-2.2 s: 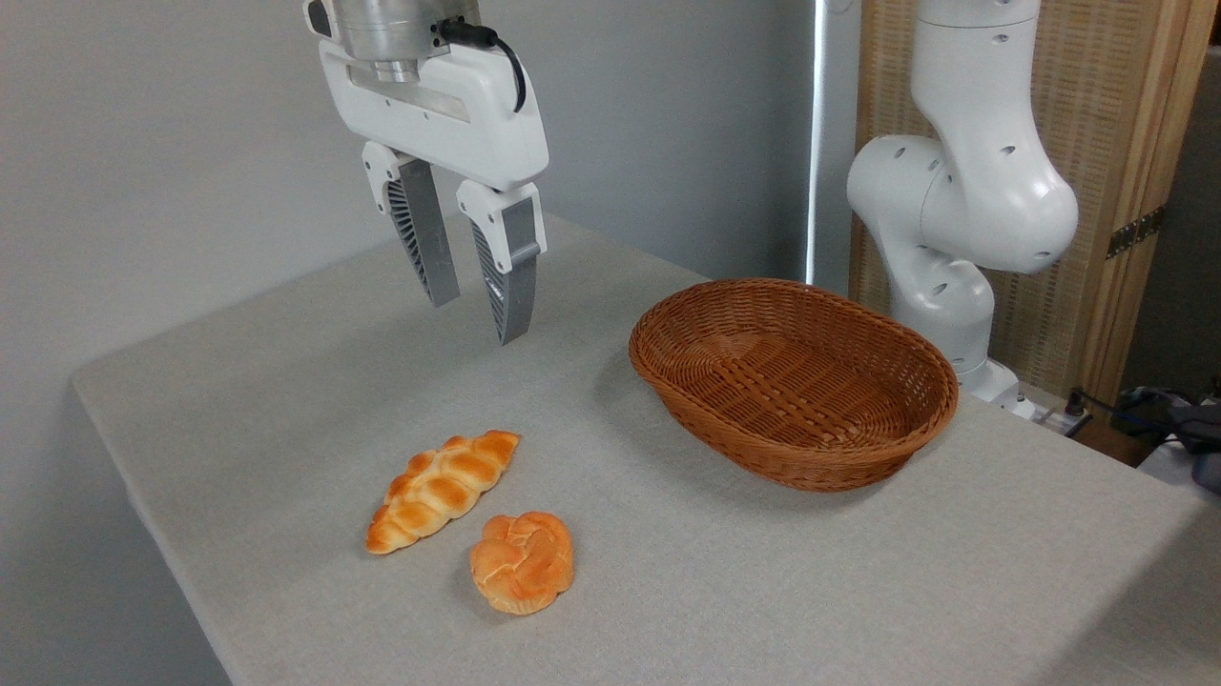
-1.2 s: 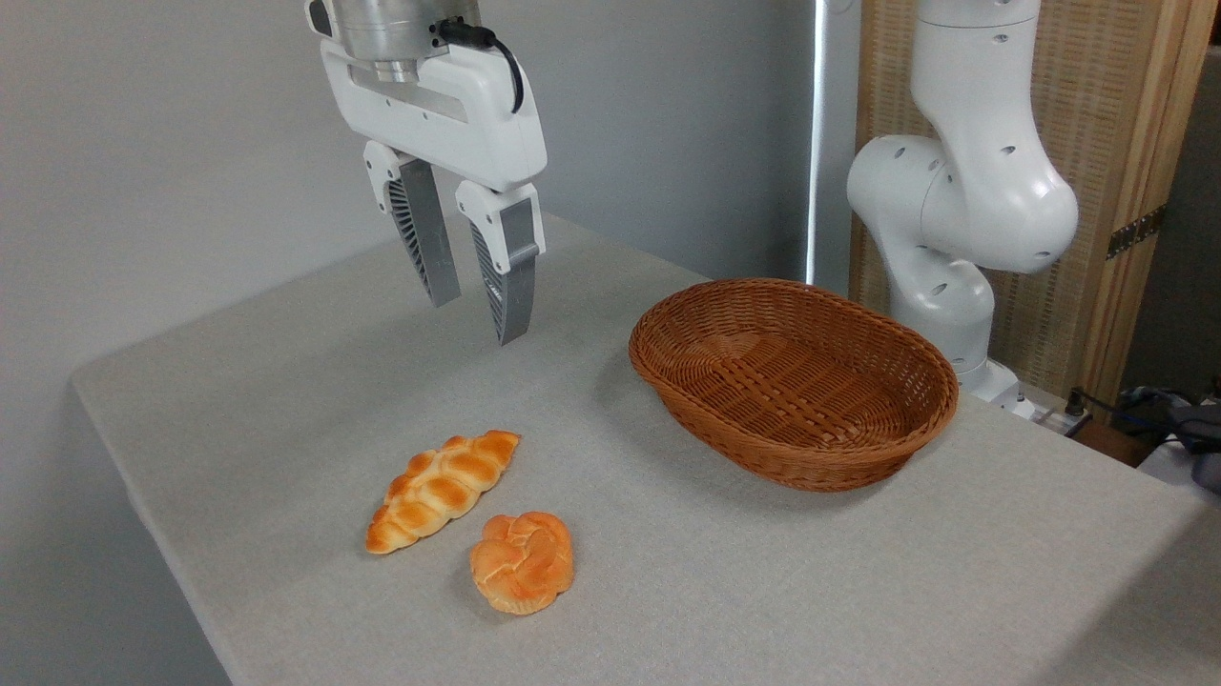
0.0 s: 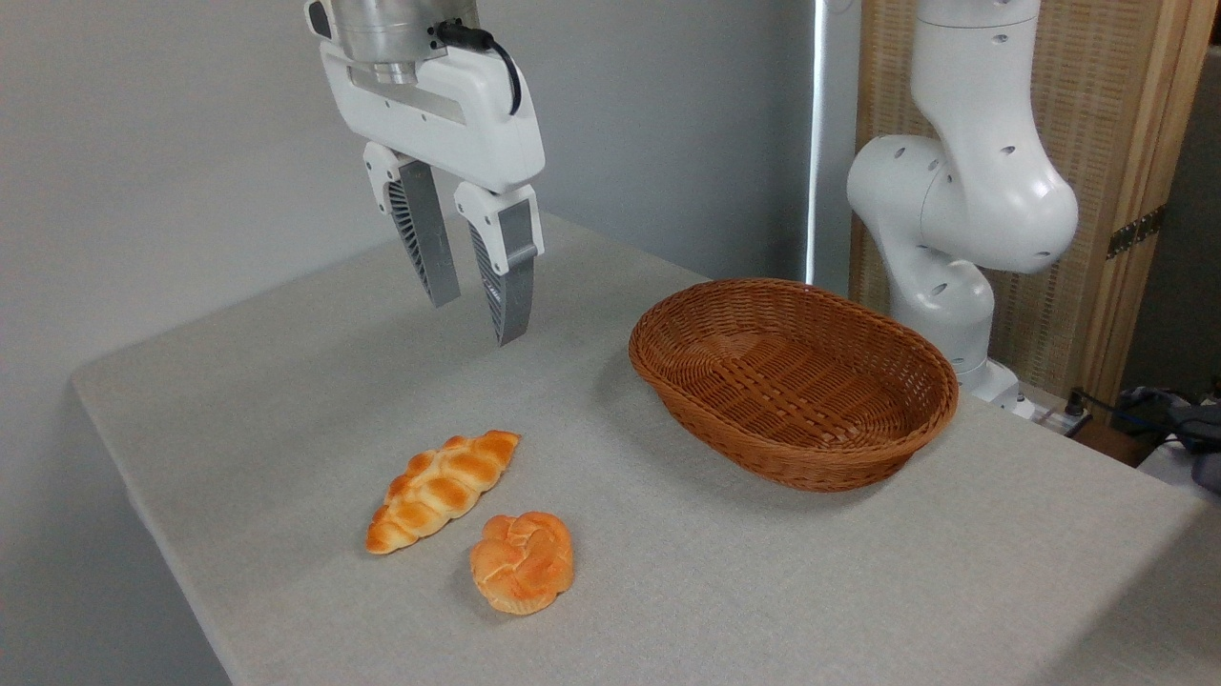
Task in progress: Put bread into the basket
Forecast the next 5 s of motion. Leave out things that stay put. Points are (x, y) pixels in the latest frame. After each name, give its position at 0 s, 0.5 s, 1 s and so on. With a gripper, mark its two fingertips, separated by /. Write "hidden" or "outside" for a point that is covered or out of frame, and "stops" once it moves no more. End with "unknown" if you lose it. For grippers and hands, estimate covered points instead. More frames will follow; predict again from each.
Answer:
long braided bread: (441, 490) (441, 490) (441, 490) (441, 490) (433, 484) (420, 475) (416, 480) (437, 490) (437, 490) (437, 490) (446, 475)
robot gripper: (445, 301)/(509, 341) (439, 324)/(504, 360) (448, 380)/(505, 420) (434, 422)/(486, 466) (422, 443)/(471, 489) (414, 459)/(460, 507) (408, 457)/(452, 503) (404, 455)/(448, 503) (410, 465)/(452, 511) (410, 465)/(452, 511) (424, 458)/(453, 489)

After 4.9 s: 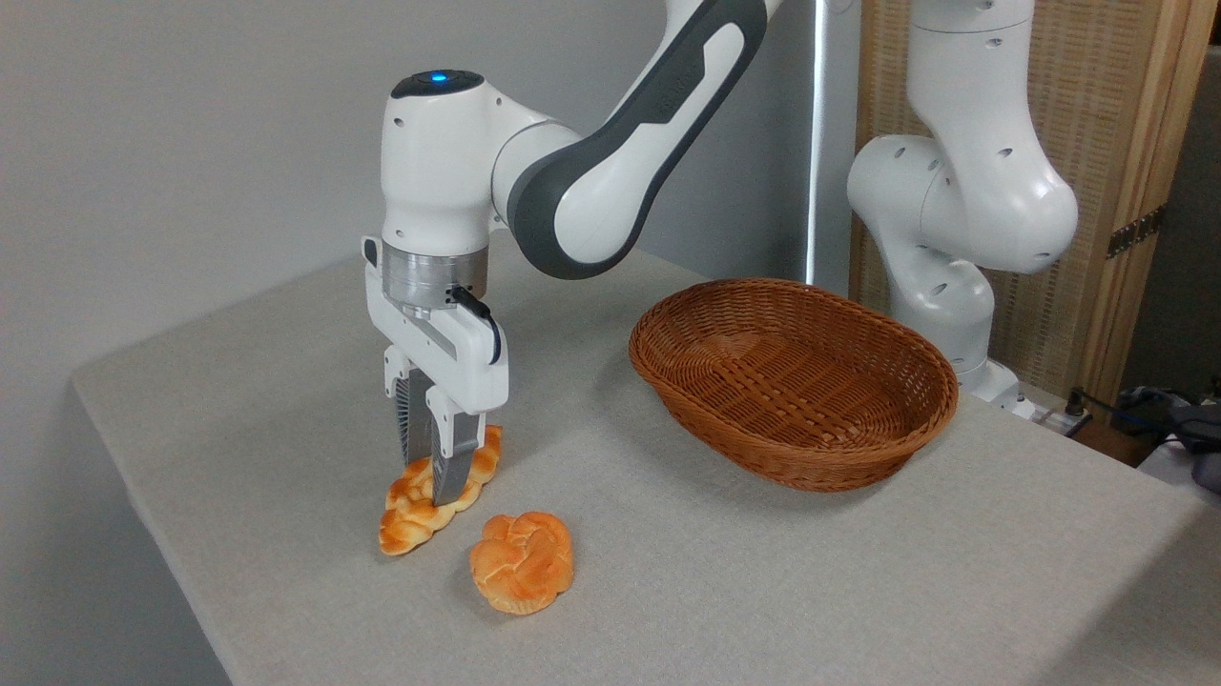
long braided bread: (439, 488) (475, 423) (593, 313) (654, 317) (715, 321) (729, 331) (734, 352) stops
robot gripper: (418, 473)/(446, 503) (450, 402)/(479, 433) (568, 297)/(589, 322) (631, 304)/(647, 329) (693, 311)/(704, 336) (705, 310)/(716, 339) (703, 303)/(717, 344) (661, 275)/(688, 316) (538, 260)/(576, 301) (469, 267)/(520, 308) (447, 272)/(503, 313)

